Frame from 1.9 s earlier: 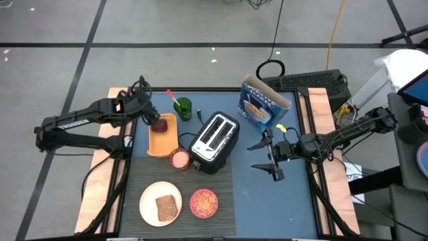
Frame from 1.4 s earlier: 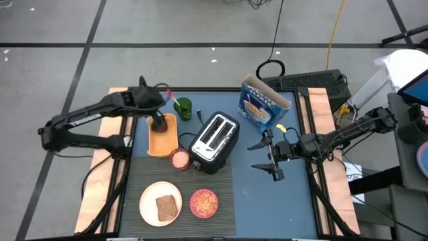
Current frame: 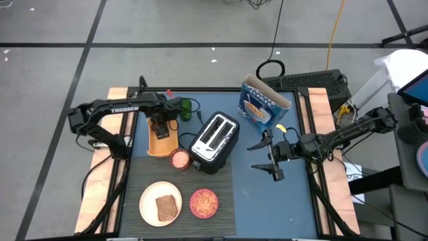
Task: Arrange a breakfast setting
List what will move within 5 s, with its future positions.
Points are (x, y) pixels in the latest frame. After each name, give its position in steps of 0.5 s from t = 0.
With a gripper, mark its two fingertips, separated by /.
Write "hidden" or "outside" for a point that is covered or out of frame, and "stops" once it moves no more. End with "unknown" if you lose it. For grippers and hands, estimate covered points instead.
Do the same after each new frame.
dark red apple: (159, 126) (159, 126) (159, 126) (158, 126) (156, 126) (155, 125) (157, 127) (163, 140) (161, 154) (160, 163) (160, 165)
robot's left gripper: (158, 117)/(162, 131) (159, 118)/(162, 132) (160, 120)/(163, 133) (161, 122)/(163, 131) (155, 123)/(157, 133) (155, 121)/(159, 131) (154, 123)/(162, 130) (160, 135)/(168, 141) (159, 151)/(166, 156) (157, 166)/(165, 171) (156, 162)/(165, 165)

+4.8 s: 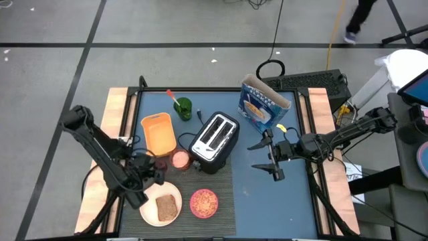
robot's left gripper: (155, 164)/(164, 168) (157, 162)/(166, 165) (160, 163)/(170, 166) (160, 162)/(170, 166) (160, 163)/(170, 166) (161, 164)/(171, 167) (160, 164)/(172, 169) (160, 164)/(172, 169) (160, 164)/(171, 169) (163, 164)/(171, 166) (164, 165)/(173, 168)

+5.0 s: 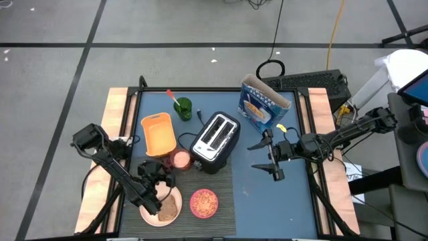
robot's left gripper: (164, 165)/(173, 168) (163, 165)/(173, 169) (163, 165)/(173, 169) (163, 165)/(173, 169) (163, 165)/(173, 169) (163, 166)/(173, 169) (162, 166)/(175, 170) (161, 166)/(174, 170) (161, 164)/(172, 170) (161, 151)/(171, 156) (161, 127)/(174, 129)

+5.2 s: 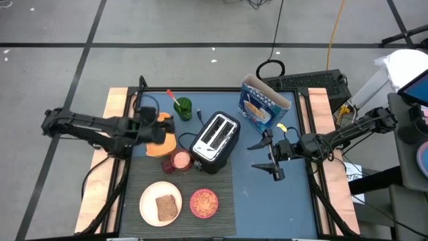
spoon with red handle: (177, 102) (177, 102) (177, 102) (177, 102) (177, 102) (177, 102) (178, 102) (180, 100) (179, 94) (178, 90) (188, 93)
robot's left gripper: (160, 115)/(174, 117) (161, 96)/(175, 97) (168, 94)/(181, 95) (169, 94)/(181, 95) (172, 94)/(177, 94) (173, 94)/(176, 94) (175, 94)/(175, 94) (179, 92)/(180, 93) (174, 85)/(175, 85) (170, 80)/(170, 80) (177, 78)/(178, 78)
robot's right gripper: (252, 164)/(248, 149) (252, 164)/(248, 148) (252, 164)/(248, 148) (252, 164)/(248, 148) (252, 164)/(248, 149) (252, 164)/(248, 149) (252, 164)/(248, 148) (252, 164)/(248, 149) (252, 164)/(248, 149) (249, 152)/(249, 137) (245, 145)/(245, 132)

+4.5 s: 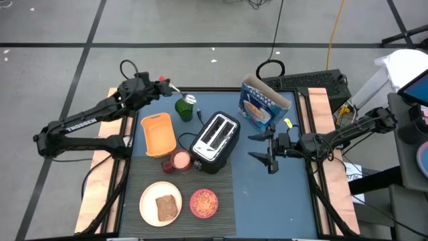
spoon with red handle: (178, 90) (188, 93) (198, 95) (208, 97) (216, 100) (224, 102) (225, 103) (227, 106) (228, 108) (228, 109) (227, 112)
robot's left gripper: (170, 80)/(170, 80) (177, 78)/(178, 78) (185, 81)/(185, 81) (199, 88)/(199, 88) (208, 91)/(208, 91) (211, 94)/(211, 95) (211, 96)/(212, 97) (213, 102)/(213, 102) (215, 106)/(216, 106) (216, 108)/(216, 108) (218, 111)/(218, 112)
robot's right gripper: (249, 152)/(249, 137) (245, 145)/(245, 132) (237, 138)/(237, 127) (236, 128)/(236, 120) (228, 127)/(228, 118) (227, 119)/(228, 110) (228, 111)/(229, 104) (230, 107)/(230, 100) stops

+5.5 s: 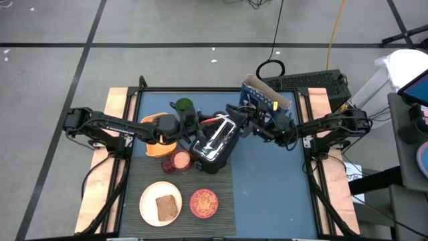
spoon with red handle: (227, 116) (234, 121) (243, 136) (243, 161) (239, 184) (234, 201) (232, 211) (231, 209) (230, 206) (220, 208) (220, 207)
robot's left gripper: (220, 118)/(222, 122) (220, 125)/(222, 130) (221, 129)/(222, 134) (221, 131)/(222, 136) stops
robot's right gripper: (227, 108)/(227, 105) (234, 110)/(235, 107) (243, 129)/(244, 127) (241, 151)/(241, 149) (235, 178)/(236, 177) (231, 192)/(233, 191) (226, 205)/(228, 203) (224, 200)/(226, 198) (223, 198)/(225, 196) stops

